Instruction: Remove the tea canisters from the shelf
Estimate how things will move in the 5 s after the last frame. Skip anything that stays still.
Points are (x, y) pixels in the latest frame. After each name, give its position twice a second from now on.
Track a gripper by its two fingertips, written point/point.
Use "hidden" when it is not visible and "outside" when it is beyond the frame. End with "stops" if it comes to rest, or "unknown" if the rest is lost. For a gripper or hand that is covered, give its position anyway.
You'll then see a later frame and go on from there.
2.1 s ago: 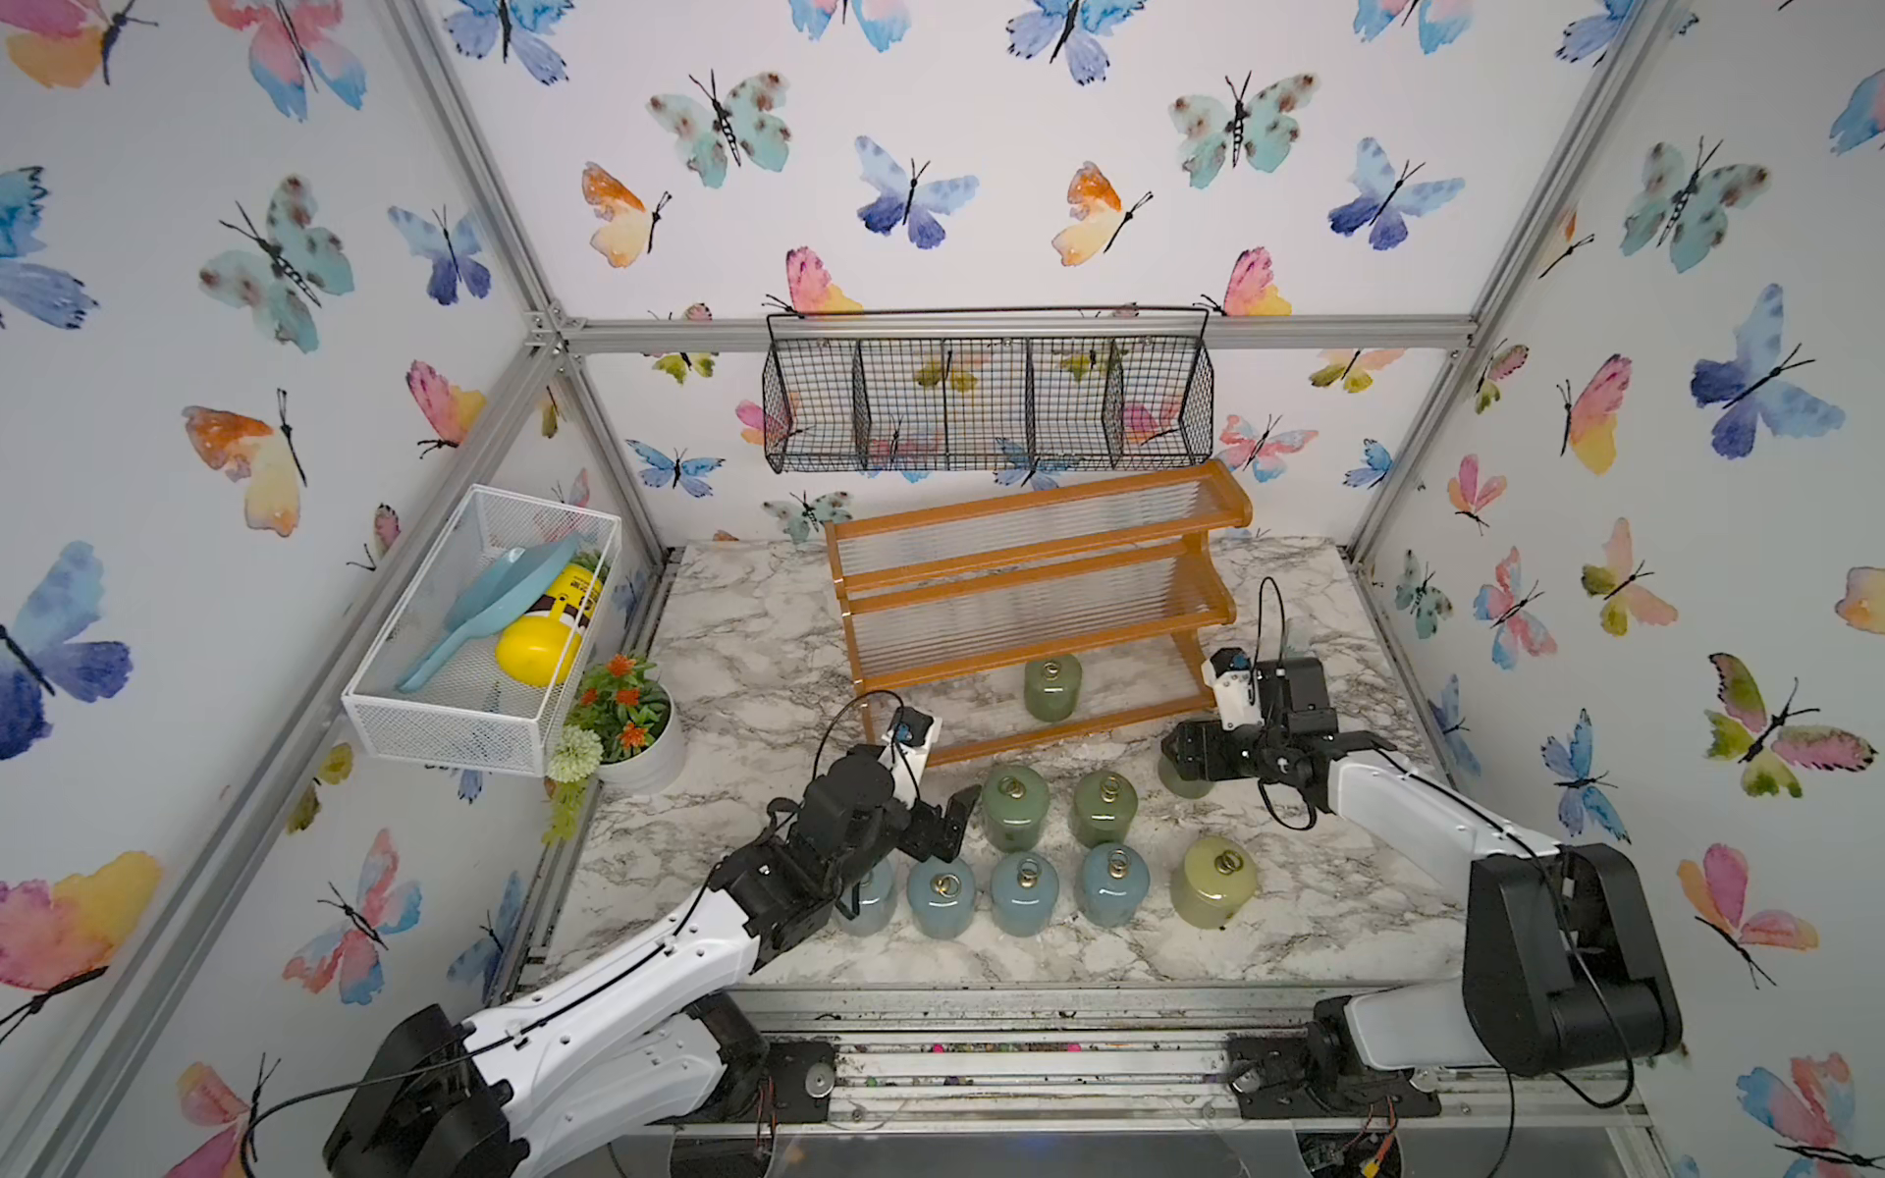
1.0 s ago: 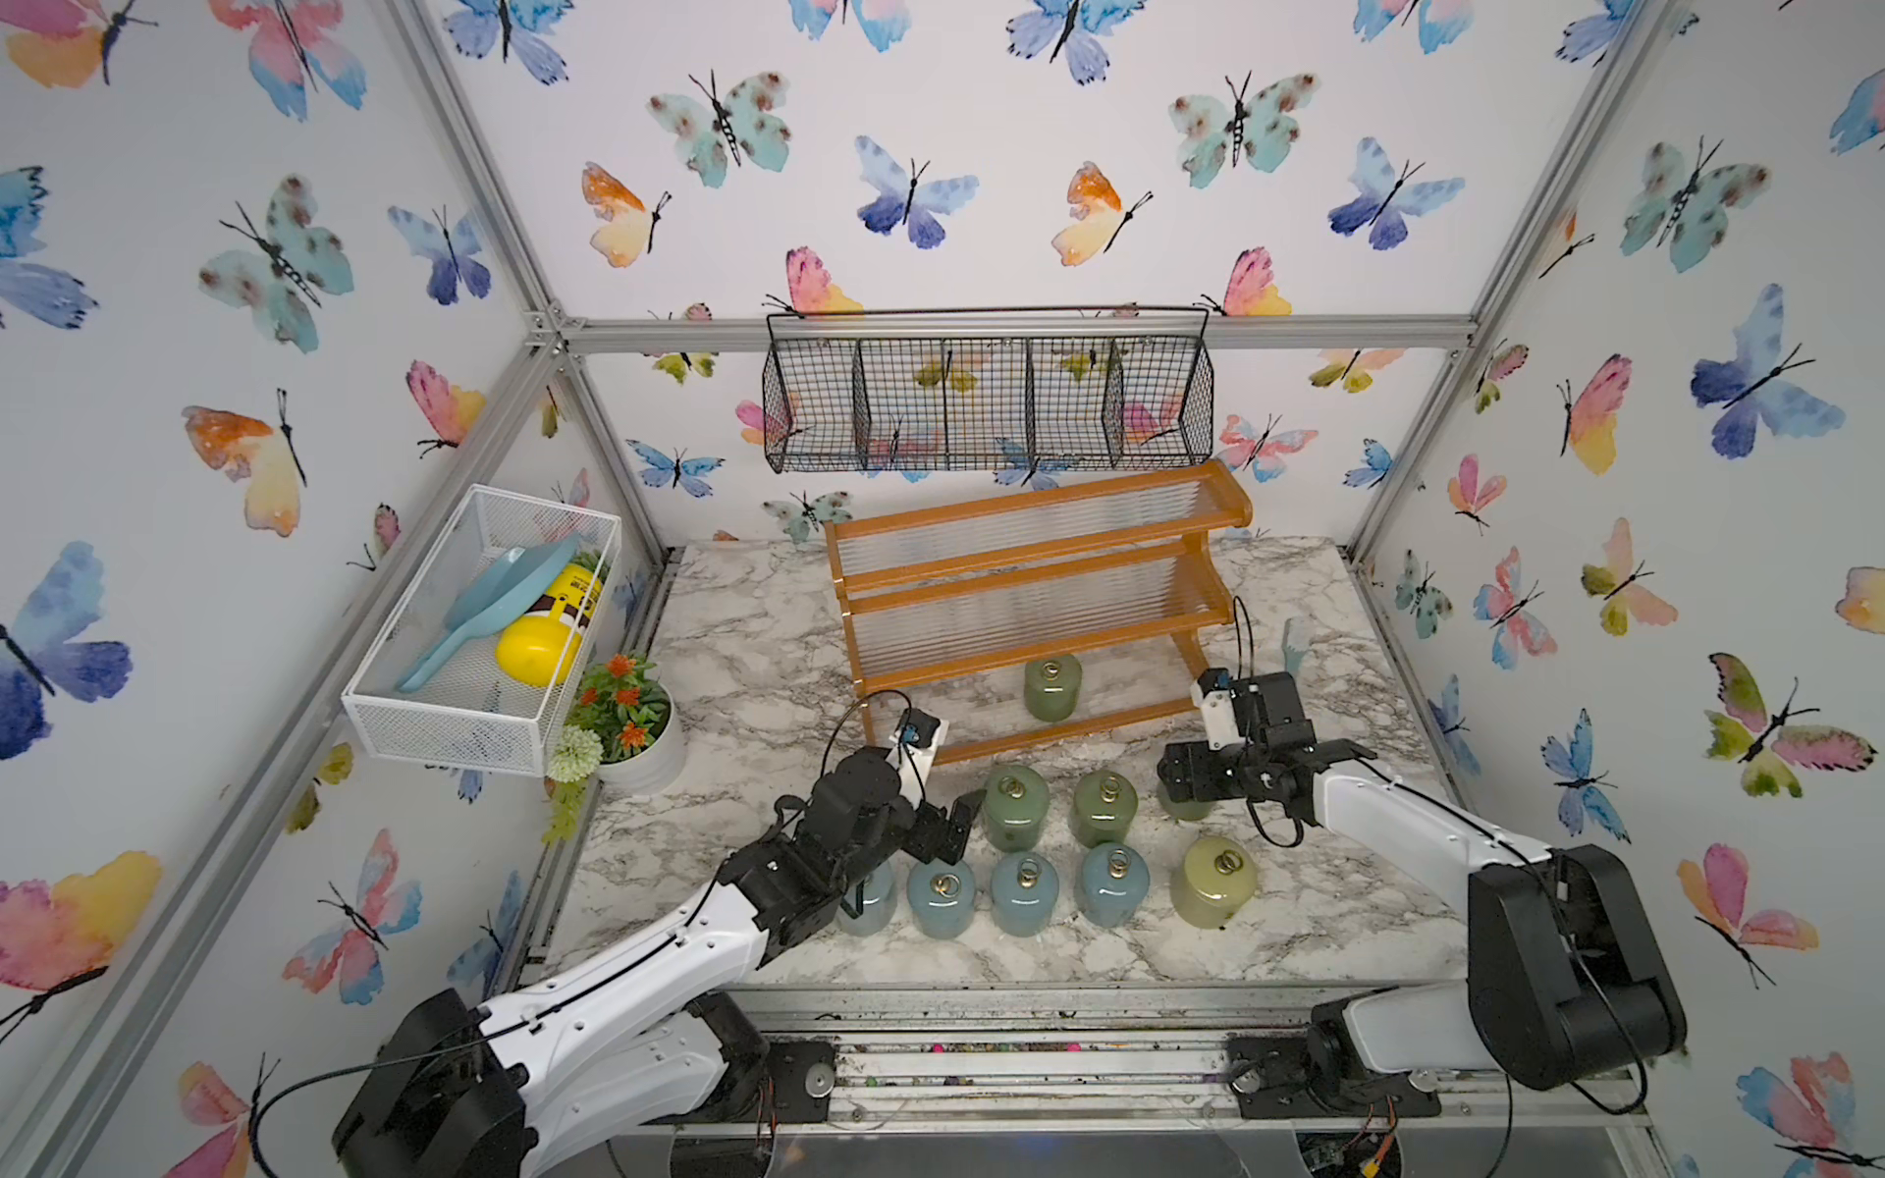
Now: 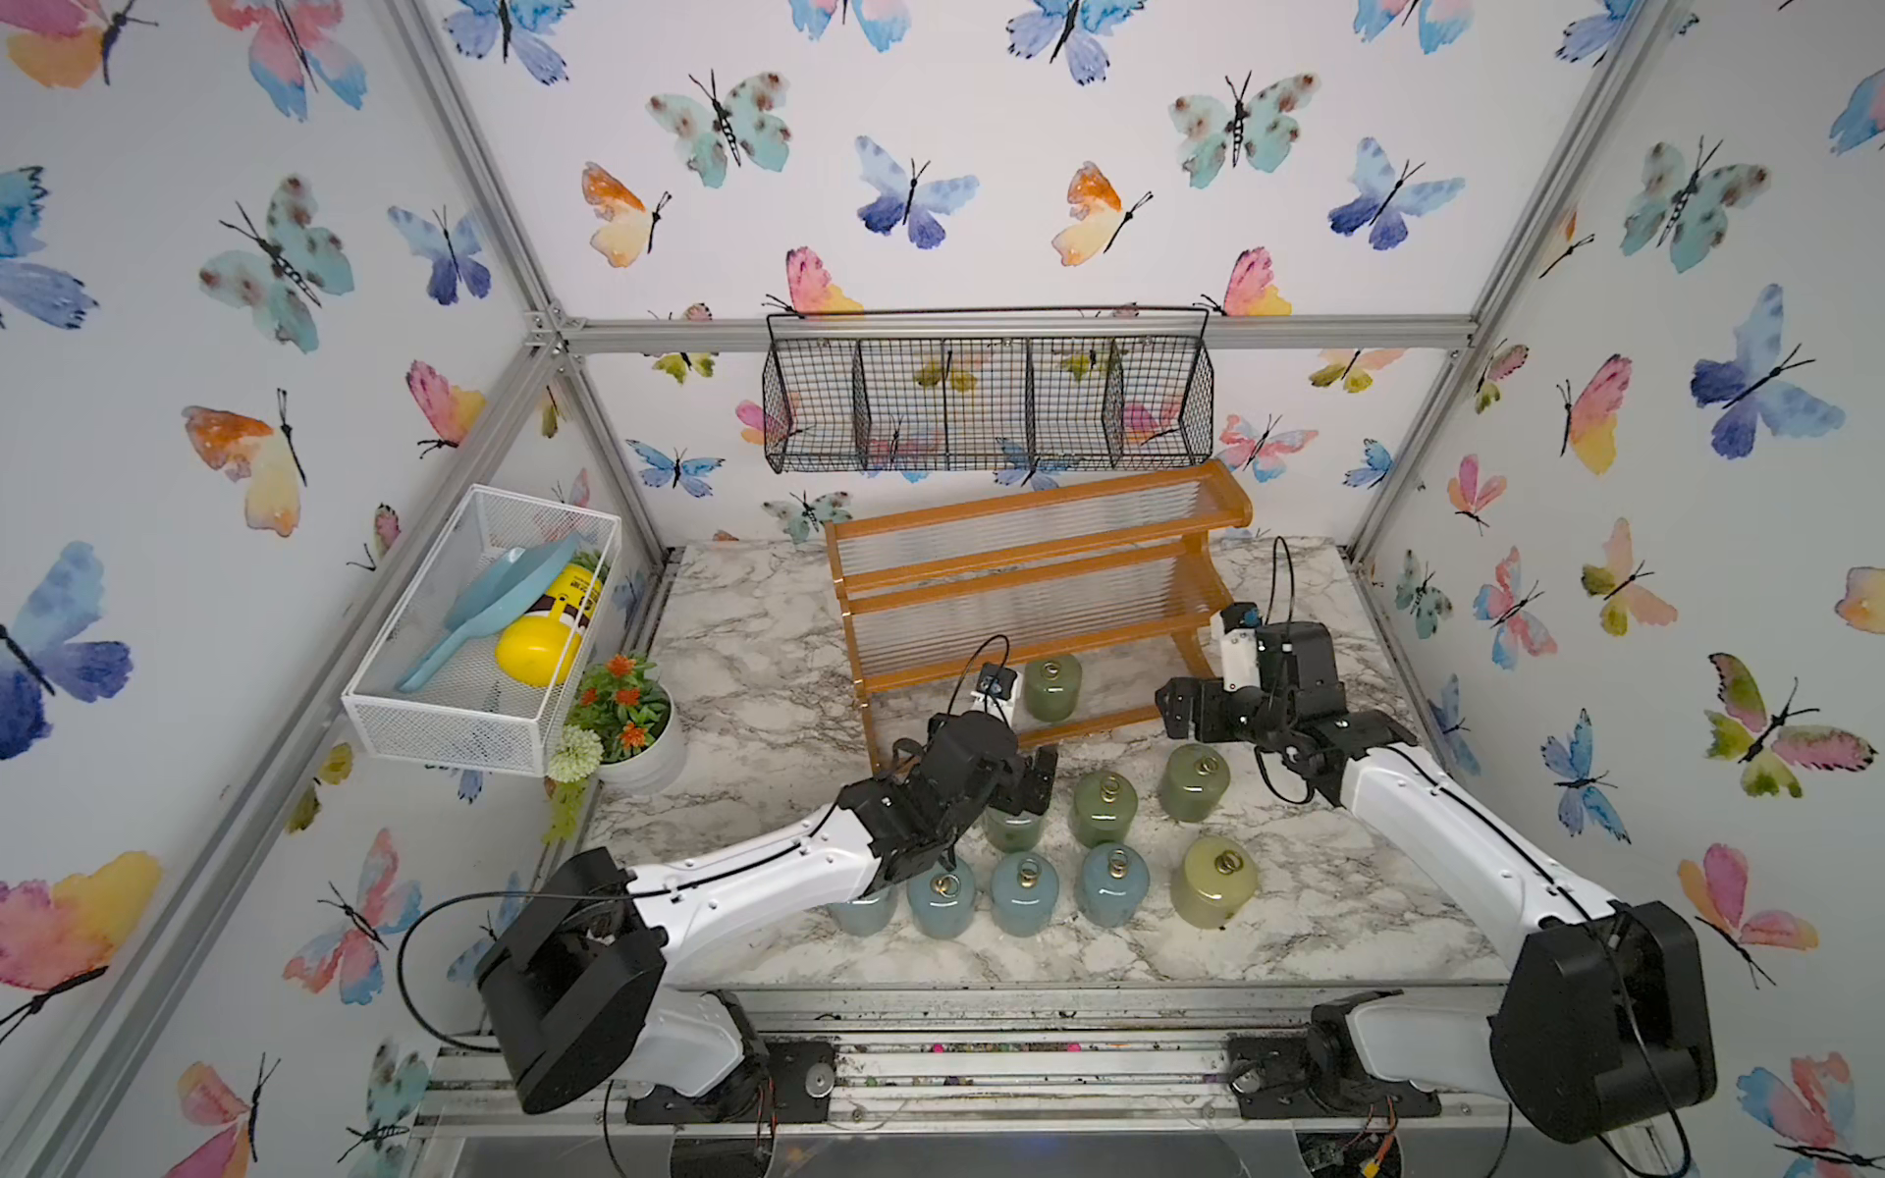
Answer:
robot's left gripper: (977, 724)/(1052, 748) (1010, 701)/(1088, 707) (1031, 695)/(1106, 696) (1025, 694)/(1098, 694) (1020, 680)/(1090, 678) (1019, 672)/(1088, 672) (1022, 669)/(1079, 670) (1006, 676)/(1062, 683) (971, 683)/(1029, 692) (925, 701)/(985, 710) (900, 739)/(961, 748)

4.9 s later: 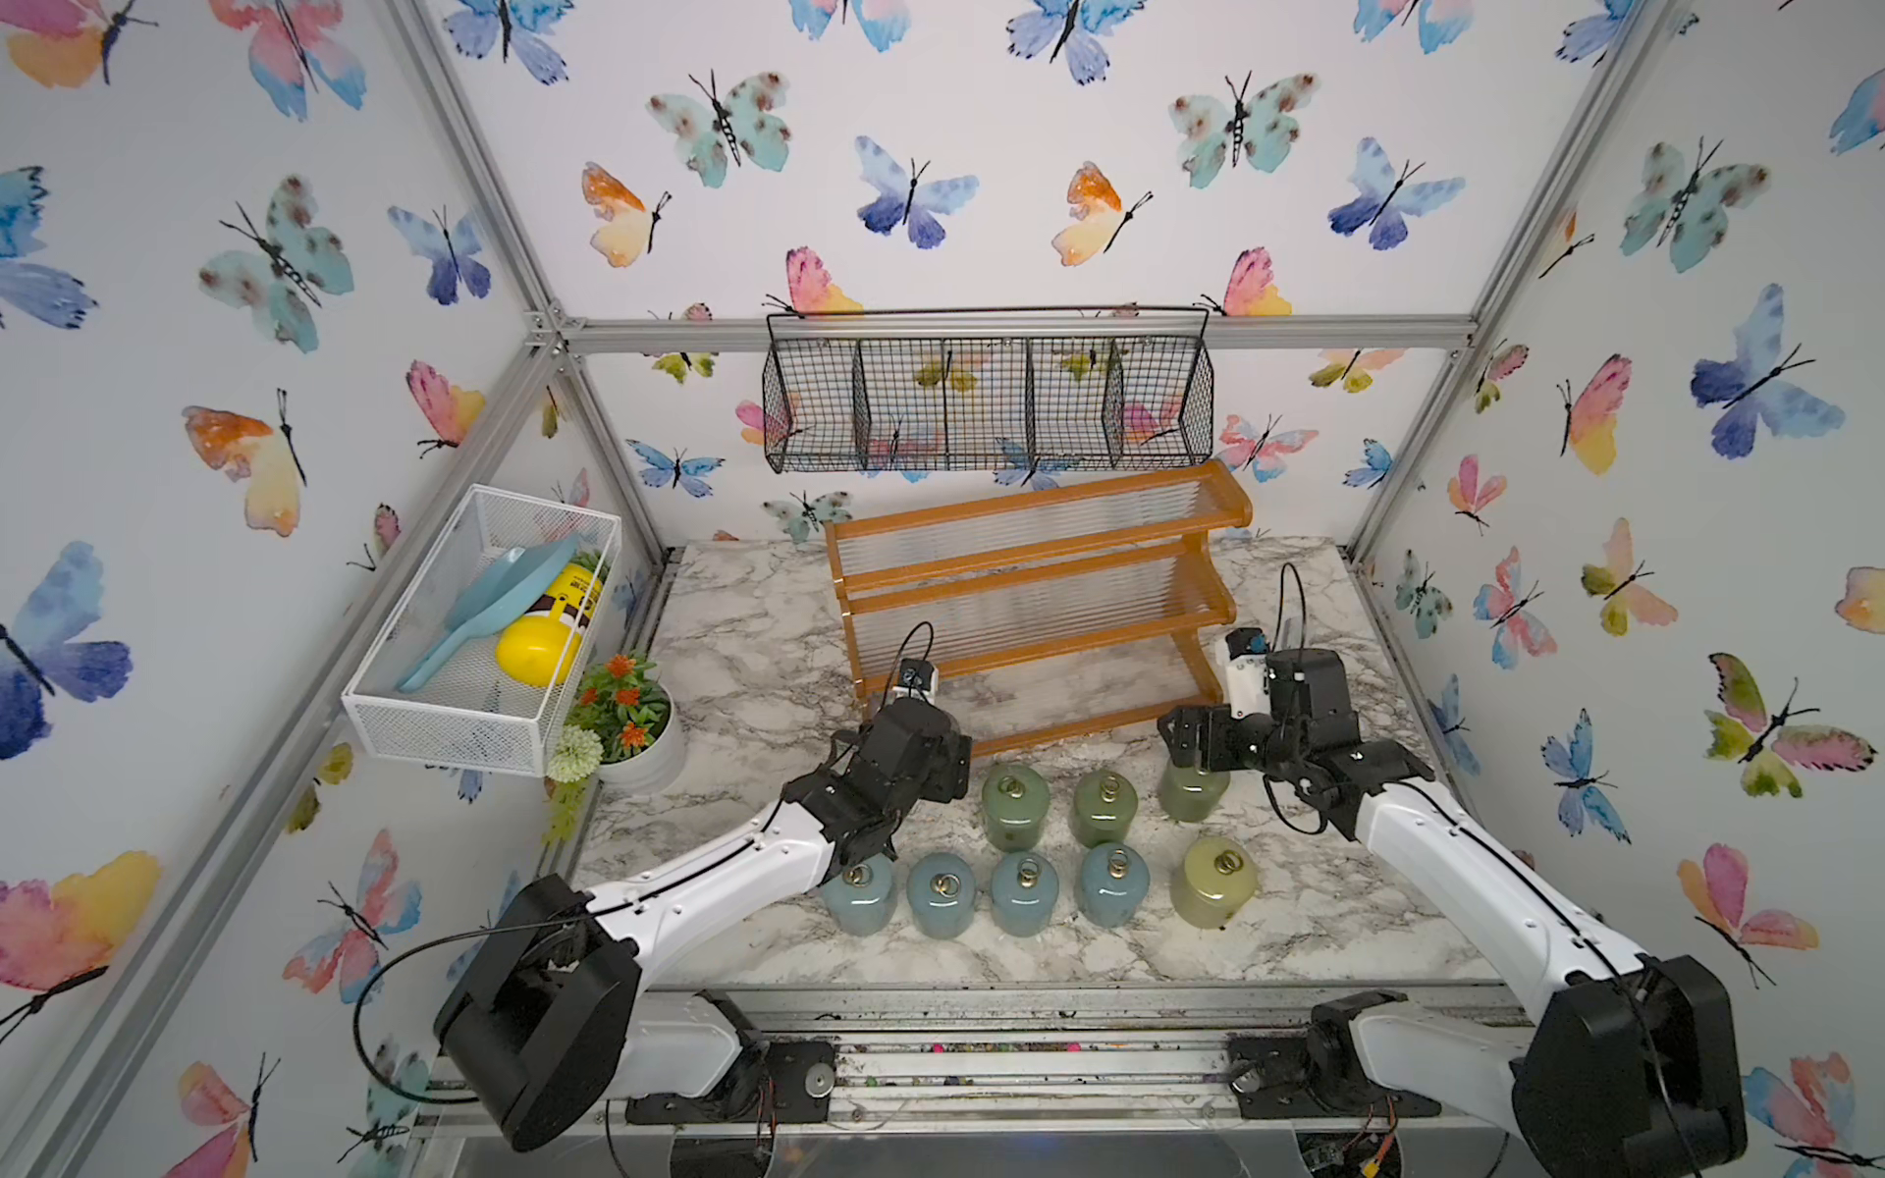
robot's left gripper: (902, 732)/(963, 741) (906, 782)/(966, 792) (908, 793)/(968, 803) (910, 794)/(971, 805) (910, 793)/(975, 806) (902, 787)/(971, 798) (861, 721)/(945, 733) (697, 737)/(778, 719) (689, 757)/(765, 735) (723, 737)/(797, 730) (725, 730)/(799, 725)
robot's right gripper: (1160, 720)/(1228, 717) (1159, 723)/(1226, 719) (1159, 727)/(1225, 723) (1159, 728)/(1225, 724) (1159, 728)/(1225, 725) (1159, 729)/(1225, 725) (1178, 701)/(1248, 699) (1255, 681)/(1329, 693) (1256, 717)/(1329, 729) (1246, 722)/(1318, 728) (1238, 710)/(1309, 712)

